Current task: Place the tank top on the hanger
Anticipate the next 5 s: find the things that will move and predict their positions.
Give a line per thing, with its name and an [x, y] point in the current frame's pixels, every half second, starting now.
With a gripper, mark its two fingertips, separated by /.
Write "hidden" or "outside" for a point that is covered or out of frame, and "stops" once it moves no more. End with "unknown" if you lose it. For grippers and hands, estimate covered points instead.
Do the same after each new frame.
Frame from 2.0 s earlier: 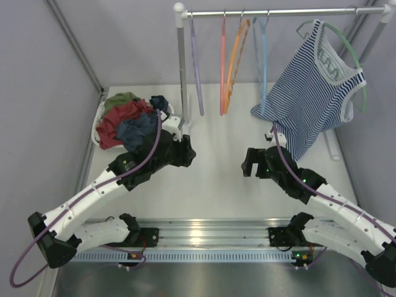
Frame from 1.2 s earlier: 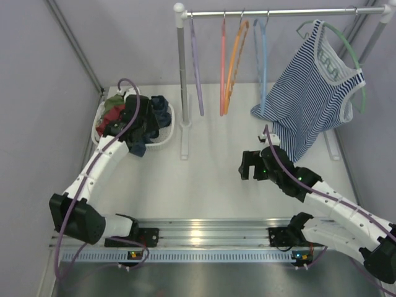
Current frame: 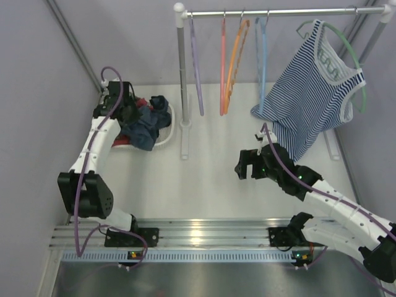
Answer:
dark blue tank top: [146, 123] [142, 103] [139, 93] [138, 110] [155, 168] [150, 167] [148, 169] [148, 170] [155, 173] [178, 170] [176, 167]
robot's left gripper: [137, 117]/[137, 117] [127, 83]/[127, 83] [117, 53]/[117, 53] [102, 41]/[102, 41] [138, 107]/[138, 107] [127, 114]/[127, 114] [124, 118]/[132, 112] [131, 124]/[140, 119] [143, 129]/[151, 125] [180, 162]/[189, 162] [206, 197]/[216, 200]
robot's right gripper: [236, 169]/[256, 165] [235, 164]/[255, 160] [235, 161]/[255, 157] [235, 159]/[256, 155] [233, 164]/[253, 160] [202, 197]/[219, 188] [177, 208]/[192, 199] [174, 205]/[180, 202] [200, 195]/[200, 195] [233, 171]/[233, 171] [239, 172]/[239, 172]

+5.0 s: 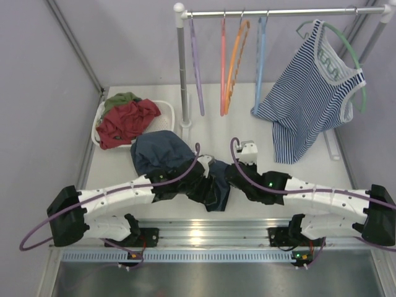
dark blue tank top: [176, 167] [176, 166] [180, 166] [197, 164] [218, 156] [223, 166] [218, 191] stops
robot's left gripper: [207, 197]/[216, 200] [213, 201]/[222, 205] [222, 205]/[222, 205] [211, 147]/[211, 147] [180, 105]/[180, 105] [174, 101]/[174, 101] [185, 185]/[185, 185] [177, 181]/[177, 181] [174, 180]/[174, 180] [179, 182]/[179, 182] [180, 180]/[180, 180]
robot's right gripper: [239, 172]/[239, 172] [241, 170]/[241, 170] [242, 168]/[242, 168] [255, 149]/[255, 149] [279, 109]/[279, 109] [275, 100]/[275, 100] [235, 196]/[236, 195] [227, 199]/[239, 196] [231, 188]/[243, 186] [271, 104]/[287, 107] [253, 58]/[270, 58]

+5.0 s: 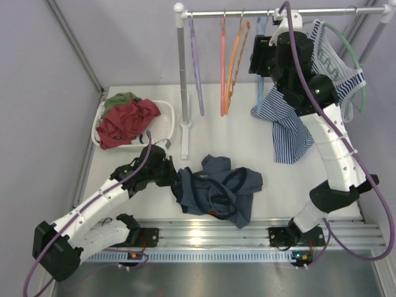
light blue hanger: [262, 61] [262, 61] [264, 59] [274, 59] [280, 70] [273, 130] [260, 156] [251, 160] [252, 165] [247, 176] [237, 188]
robot's left gripper: [180, 180]/[180, 180] [181, 179]/[181, 179] [181, 179]/[181, 179] [181, 179]/[181, 179] [181, 179]/[181, 179] [168, 182]/[174, 181] [178, 174]/[185, 173] [188, 185]/[195, 185] [185, 187]/[189, 187] [185, 182]/[185, 182] [183, 182]/[183, 182]
robot's right gripper: [253, 57]/[269, 57] [256, 62]/[265, 61] [261, 62]/[264, 61] [270, 56]/[273, 56] [279, 67]/[281, 67] [274, 130]/[275, 130] [261, 157]/[263, 157] [253, 161]/[255, 161] [255, 166]/[257, 166] [252, 177]/[253, 177] [247, 194]/[248, 193]

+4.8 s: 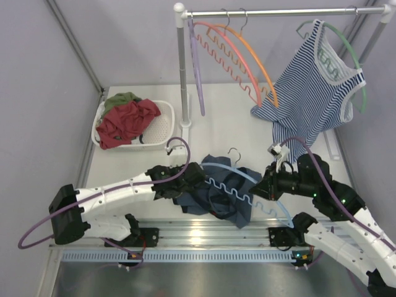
light blue hanger: [241, 187] [229, 191] [219, 193] [212, 195] [204, 197] [199, 197] [197, 197] [194, 199] stops
robot's left gripper: [184, 182]/[184, 182] [184, 183]/[184, 183] [185, 186]/[185, 186] [183, 184]/[183, 184] [186, 186]/[186, 186] [183, 182]/[188, 183] [185, 179]/[194, 181] [191, 178]/[191, 178] [190, 179]/[191, 179] [189, 181]/[190, 181] [190, 182]/[191, 183]
robot's right gripper: [249, 189]/[250, 188] [240, 197]/[241, 196] [229, 194]/[229, 193] [224, 197]/[224, 196] [215, 197]/[215, 196] [207, 197]/[207, 196] [206, 197]/[207, 196] [203, 196]/[204, 195] [215, 185]/[222, 179] [236, 187]/[242, 186] [229, 203]/[235, 201]

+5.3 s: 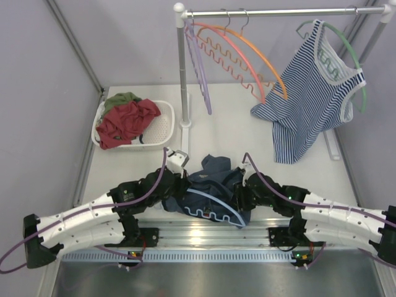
dark blue tank top: [214, 192] [214, 192] [215, 192] [216, 192] [216, 191] [216, 191] [217, 188] [218, 186] [217, 184] [218, 179] [235, 170]
light blue hanger: [192, 203] [193, 198] [191, 190] [190, 181] [189, 174] [192, 175] [202, 166] [209, 161] [212, 160] [221, 159] [250, 149]
robot's left gripper: [190, 182]/[190, 183] [187, 178]/[188, 178] [184, 171]/[185, 172] [183, 165]/[184, 165] [182, 157]/[183, 158] [184, 159]/[185, 159] [193, 149]/[194, 149] [198, 139]/[199, 139] [198, 134]/[199, 135] [197, 126]/[205, 131] [178, 108]/[190, 116]
robot's right gripper: [228, 205]/[233, 203] [242, 203]/[242, 203] [248, 199]/[248, 199] [245, 189]/[245, 189] [237, 171]/[237, 171] [228, 160]/[228, 160] [219, 148]/[219, 148] [224, 149]/[238, 140] [221, 163]/[232, 147] [228, 160]/[229, 158] [256, 158]/[257, 157]

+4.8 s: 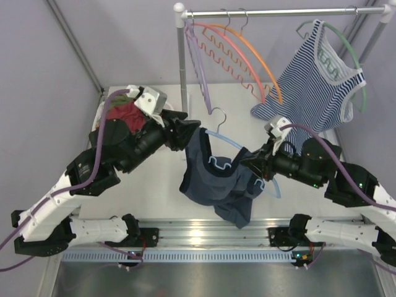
dark blue tank top: [220, 176] [253, 163] [291, 155] [310, 149] [296, 152] [284, 156] [281, 160] [279, 160] [285, 142] [289, 129] [290, 122]
light blue hanger: [230, 158] [275, 139] [326, 125] [348, 112] [317, 116] [297, 123] [292, 129] [281, 126] [297, 97] [309, 75] [314, 66]
robot's left gripper: [188, 114]/[200, 121] [175, 106]/[187, 112] [186, 109]/[198, 116] [191, 110]/[203, 117] [194, 112]/[206, 120] [195, 113]/[207, 121] [195, 114]/[208, 122] [193, 116]/[205, 124] [192, 116]/[204, 124] [194, 119]/[206, 127] [194, 119]/[206, 127]
robot's right gripper: [241, 159]/[243, 157] [294, 148]/[296, 147] [352, 145]/[353, 144] [371, 130]/[373, 130] [326, 121]/[329, 121] [305, 127]/[307, 126] [297, 131]/[300, 130] [289, 129]/[292, 129] [302, 109]/[304, 108] [320, 74]/[323, 74] [324, 66]/[327, 66]

